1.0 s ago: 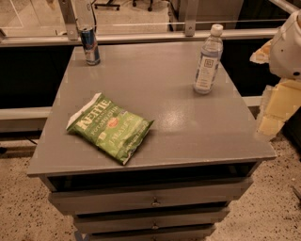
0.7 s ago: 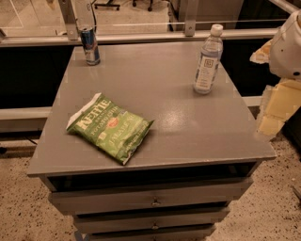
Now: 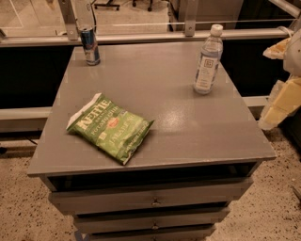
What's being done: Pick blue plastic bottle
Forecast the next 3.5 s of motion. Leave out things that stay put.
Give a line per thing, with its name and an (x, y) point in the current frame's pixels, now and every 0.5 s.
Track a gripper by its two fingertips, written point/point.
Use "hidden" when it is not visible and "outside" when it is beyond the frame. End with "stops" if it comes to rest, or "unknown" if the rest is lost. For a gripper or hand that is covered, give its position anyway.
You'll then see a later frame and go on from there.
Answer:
clear plastic water bottle: (208, 62) (208, 62) (208, 62) (208, 62) (208, 62) (208, 61) (207, 60) (208, 42)
robot gripper: (263, 127)/(264, 54) (252, 114)/(265, 52) (237, 103)/(259, 52) (221, 96)/(242, 52) (204, 89)/(225, 51) (192, 82)/(210, 53) (187, 75)/(199, 59) (189, 56)/(200, 41)

